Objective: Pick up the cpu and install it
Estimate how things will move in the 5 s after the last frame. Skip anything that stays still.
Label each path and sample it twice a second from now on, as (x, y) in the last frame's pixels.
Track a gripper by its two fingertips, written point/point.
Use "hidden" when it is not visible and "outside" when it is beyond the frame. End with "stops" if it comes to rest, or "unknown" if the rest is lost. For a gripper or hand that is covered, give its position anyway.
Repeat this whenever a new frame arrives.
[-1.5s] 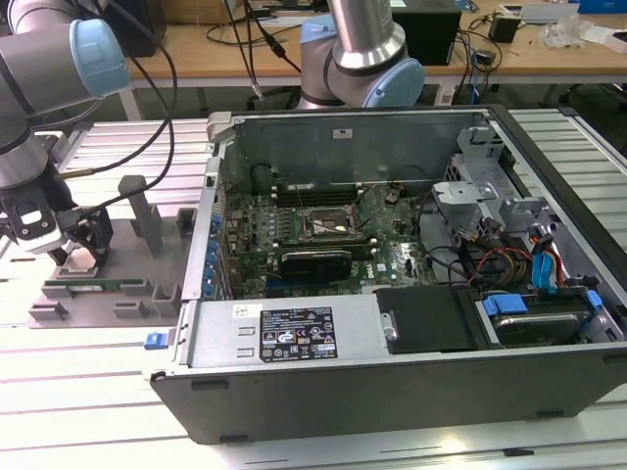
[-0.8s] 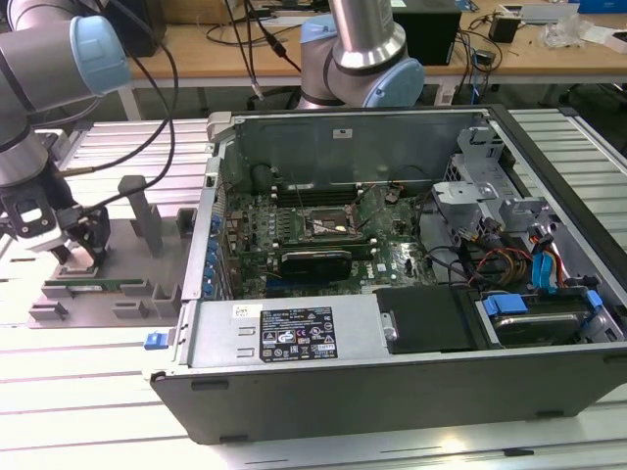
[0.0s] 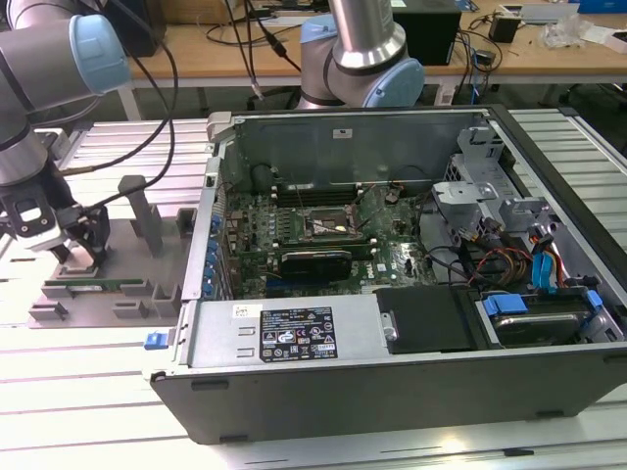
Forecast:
silver square CPU: (79, 259) (79, 259) (79, 259) (79, 259) (79, 259) (79, 259) (79, 259) (79, 259) (77, 255) (73, 250) (68, 243)
gripper: (98, 258)/(68, 258) (98, 258)/(68, 259) (99, 258)/(68, 259) (101, 258)/(66, 258) (101, 258)/(66, 258) (100, 258)/(65, 258) (98, 258)/(68, 259) (98, 257)/(68, 258) (96, 254)/(65, 254) (92, 249)/(62, 249) (88, 241)/(56, 242)

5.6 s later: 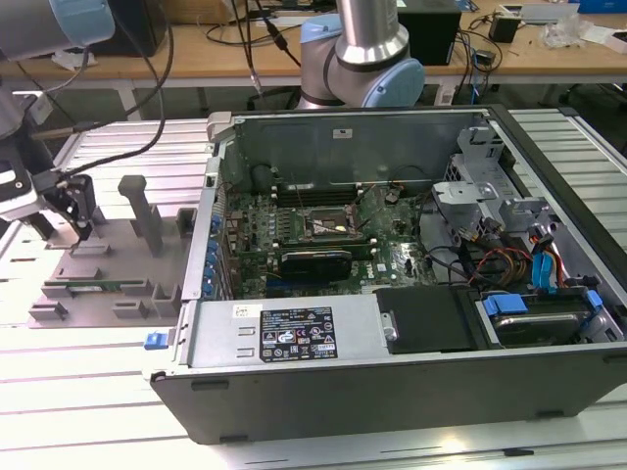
silver square CPU: (63, 236) (58, 229) (54, 223) (48, 215) (42, 206) (36, 197) (31, 191) (26, 184) (18, 171) (10, 159) (4, 147)
gripper: (83, 234)/(51, 234) (79, 227)/(46, 227) (74, 218)/(40, 218) (70, 211)/(36, 211) (65, 204)/(31, 204) (60, 194)/(24, 194) (55, 186)/(19, 187) (51, 180)/(14, 180) (44, 168)/(6, 168) (36, 155)/outside (30, 144)/outside

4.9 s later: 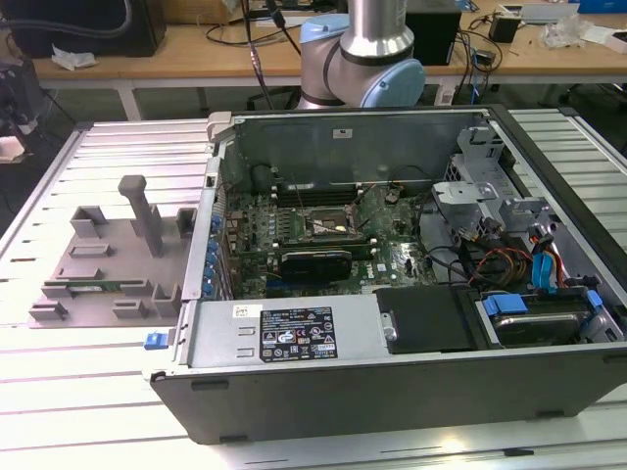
silver square CPU: (5, 150) (1, 138) (0, 127) (7, 122) (19, 122) (31, 122) (42, 121) (60, 121) (83, 120) (105, 119) (128, 118)
gripper: (31, 146)/outside (23, 132)/outside (16, 120)/outside (18, 120)/outside (29, 120)/outside (48, 119)/(6, 119) (66, 119)/(24, 119) (87, 119)/(45, 119) (106, 119)/(65, 119) (137, 118)/(95, 118) (155, 118)/(114, 118)

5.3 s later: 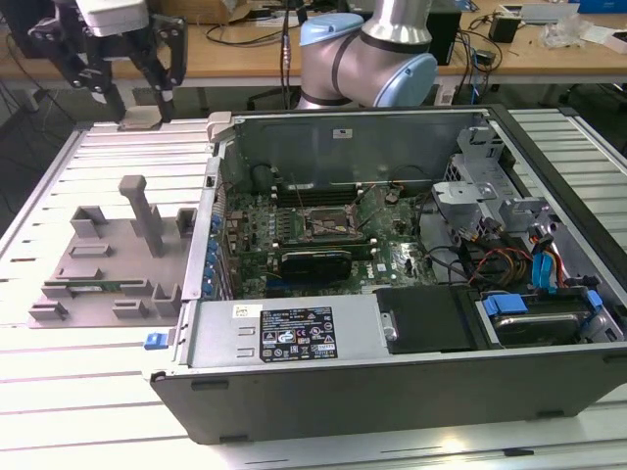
silver square CPU: (141, 117) (165, 117) (189, 116) (213, 115) (240, 114) (263, 113) (295, 113) (317, 112) (326, 113) (326, 118) (326, 129)
gripper: (170, 118)/(129, 118) (190, 117)/(150, 118) (215, 117)/(174, 117) (238, 117)/(197, 117) (260, 117)/(220, 117) (288, 116)/(248, 116) (317, 116)/(278, 116) (343, 116)/(303, 116) (348, 116)/(309, 116) (347, 123)/(308, 123) (346, 134)/(308, 134)

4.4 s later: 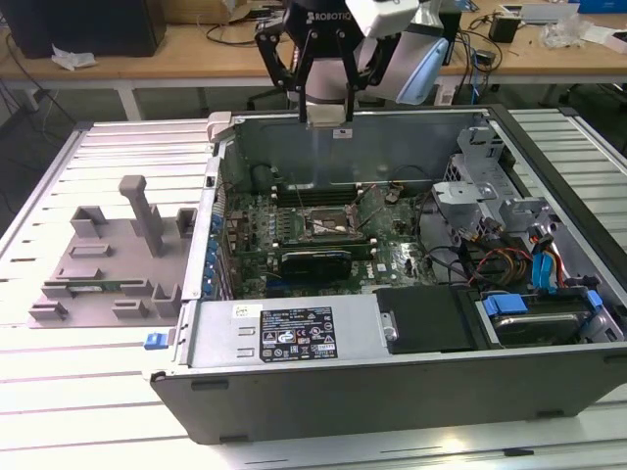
silver square CPU: (326, 116) (326, 127) (325, 138) (324, 150) (323, 159) (323, 167) (322, 175) (322, 182) (322, 186) (325, 190) (327, 193)
gripper: (347, 122)/(308, 122) (346, 131)/(308, 131) (345, 142)/(308, 142) (343, 153)/(307, 153) (342, 163)/(307, 163) (342, 170)/(307, 170) (341, 178)/(307, 178) (340, 185)/(307, 185) (339, 189)/(307, 189) (340, 193)/(309, 193) (344, 195)/(313, 195)

